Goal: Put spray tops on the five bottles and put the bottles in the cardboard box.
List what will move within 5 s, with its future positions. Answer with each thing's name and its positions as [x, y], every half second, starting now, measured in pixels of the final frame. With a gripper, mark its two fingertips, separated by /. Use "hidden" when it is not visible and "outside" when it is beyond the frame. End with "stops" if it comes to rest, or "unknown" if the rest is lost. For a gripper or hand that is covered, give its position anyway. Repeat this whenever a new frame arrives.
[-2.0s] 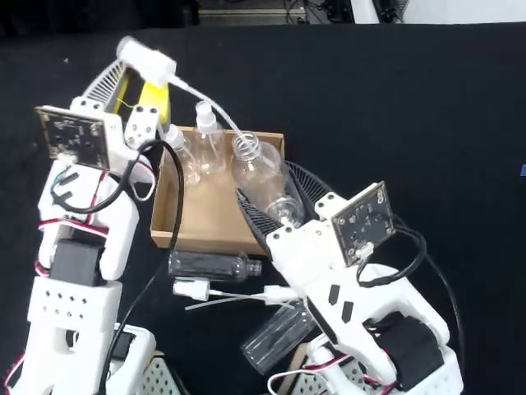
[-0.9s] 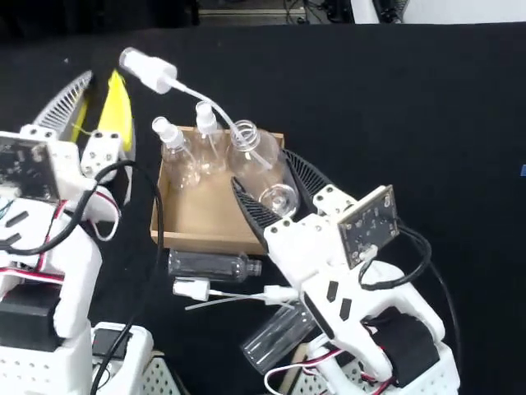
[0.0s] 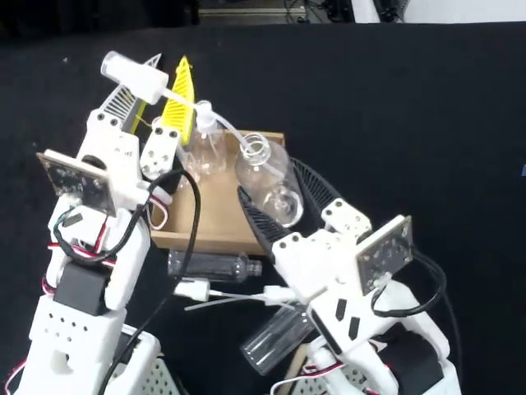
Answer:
clear plastic bottle: [269, 180] [265, 184] [263, 186] [262, 182] [290, 155] [390, 125] [374, 123] [369, 126] [403, 149] [432, 162] [446, 156]
white spray top with tube: [174, 96] [201, 119] [247, 139] [250, 148] [291, 120] [406, 81] [385, 79] [376, 84] [413, 113] [447, 131] [466, 129]
left gripper: [161, 53]/[185, 56] [207, 65]/[229, 74] [221, 75]/[242, 86] [161, 71]/[183, 79] [104, 116]/[124, 118] [77, 164]/[95, 161] [57, 190]/[73, 184] [43, 210]/[57, 201] [51, 204]/[65, 196] [57, 201]/[70, 193] [57, 201]/[70, 193]
right gripper: [239, 186]/[288, 157] [236, 190]/[284, 162] [235, 191]/[281, 163] [235, 186]/[281, 160] [263, 158]/[311, 142] [363, 131]/[411, 120] [348, 128]/[396, 118] [344, 129]/[391, 122] [381, 147]/[424, 145] [413, 155]/[451, 160] [429, 147]/[465, 158]

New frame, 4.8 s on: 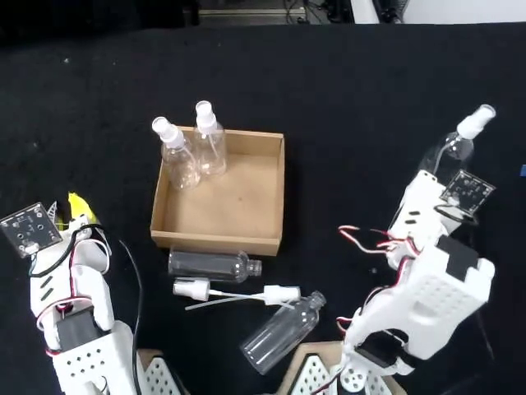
clear plastic bottle: [445, 160] [449, 151] [454, 147] [459, 151] [463, 154] [463, 152] [463, 151] [462, 150] [459, 142] [379, 138] [282, 144]
white spray top with tube: [465, 132] [468, 123] [473, 119] [480, 127] [485, 136] [484, 134] [483, 133] [482, 133] [477, 124] [394, 113] [294, 113]
right gripper: [427, 151]/[463, 160] [432, 141]/[468, 153] [435, 135]/[475, 151] [437, 136]/[483, 160] [442, 135]/[489, 166] [450, 128]/[490, 160] [454, 126]/[486, 157] [452, 129]/[482, 157] [447, 123]/[479, 146] [362, 125]/[399, 132] [260, 136]/[300, 127]

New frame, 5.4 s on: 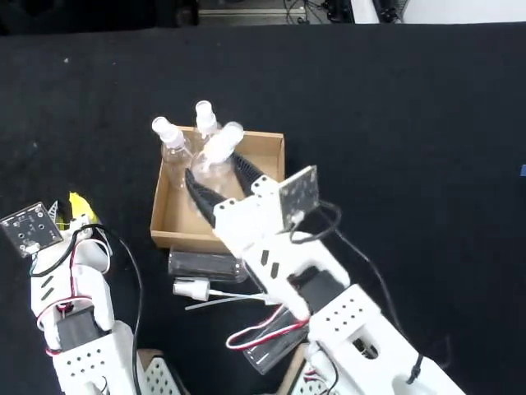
clear plastic bottle: [209, 174] [198, 182] [188, 190] [179, 196] [175, 199] [169, 201] [170, 206] [174, 211] stops
white spray top with tube: [218, 151] [203, 160] [187, 169] [175, 176] [169, 178] [162, 182] [164, 188] [170, 194] stops
right gripper: [187, 169]/[224, 149] [176, 177]/[210, 157] [164, 185]/[196, 164] [155, 192]/[185, 171] [149, 195]/[181, 173] [142, 201]/[174, 177] [144, 205]/[178, 177] [148, 208]/[186, 176] [144, 201]/[185, 167] [148, 198]/[191, 167] [177, 181]/[226, 149]

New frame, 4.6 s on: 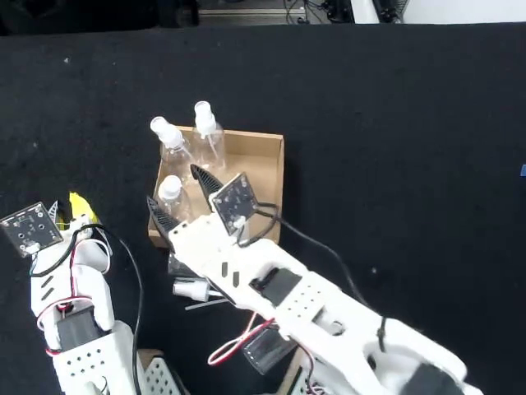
left gripper: [58, 200]/[71, 193] [58, 200]/[71, 193] [58, 200]/[71, 193] [58, 200]/[71, 193] [58, 200]/[71, 193] [58, 200]/[71, 193] [58, 200]/[71, 193] [58, 200]/[71, 193] [58, 200]/[71, 193] [61, 207]/[75, 200] [68, 222]/[83, 217]
right gripper: [147, 196]/[192, 165] [185, 178]/[235, 146] [241, 197]/[288, 173] [298, 216]/[340, 200] [290, 201]/[331, 186] [282, 189]/[321, 175] [276, 188]/[313, 175] [273, 176]/[301, 166] [271, 167]/[293, 159] [272, 156]/[295, 149] [283, 149]/[314, 140]

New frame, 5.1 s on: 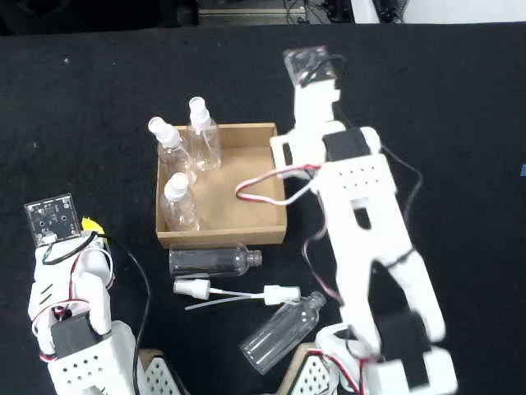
clear plastic bottle: [214, 261] [214, 261] [214, 261] [214, 261] [214, 262] [213, 270] [211, 278] hidden [210, 274] [227, 265] [342, 226]
white spray top with tube: [218, 291] [218, 291] hidden hidden hidden hidden [214, 304] [214, 304] [211, 307] stops
white spray top with tube: [258, 296] [258, 296] [258, 296] [258, 296] [258, 296] [259, 303] [261, 309] stops
left gripper: [68, 223]/[83, 218] [41, 228]/[54, 219] [12, 240]/[17, 227] [0, 246]/[0, 232] stops
right gripper: [288, 155]/[321, 145] [245, 256]/[266, 229] [216, 294]/[227, 257] [204, 289]/[210, 250] [201, 285]/[208, 248] [208, 288]/[217, 249] [218, 291]/[232, 252] [205, 292]/[218, 255] [200, 289]/[213, 258] [222, 281]/[236, 252] [330, 234]/[361, 223]

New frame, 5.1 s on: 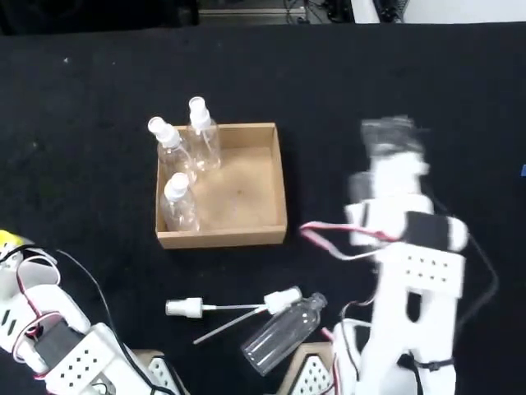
clear plastic bottle: [369, 217] [430, 243] [417, 262] [414, 266] [403, 267] [417, 256] hidden hidden hidden [434, 246] [430, 246]
right gripper: [356, 222]/[390, 216] [419, 230]/[446, 248] [421, 252]/[428, 254] [431, 271]/[412, 249] [421, 274]/[410, 249] [416, 263]/[432, 248] [414, 256]/[441, 244] [415, 252]/[443, 240] [415, 250]/[444, 238] [425, 251]/[455, 244] [419, 252]/[448, 244]

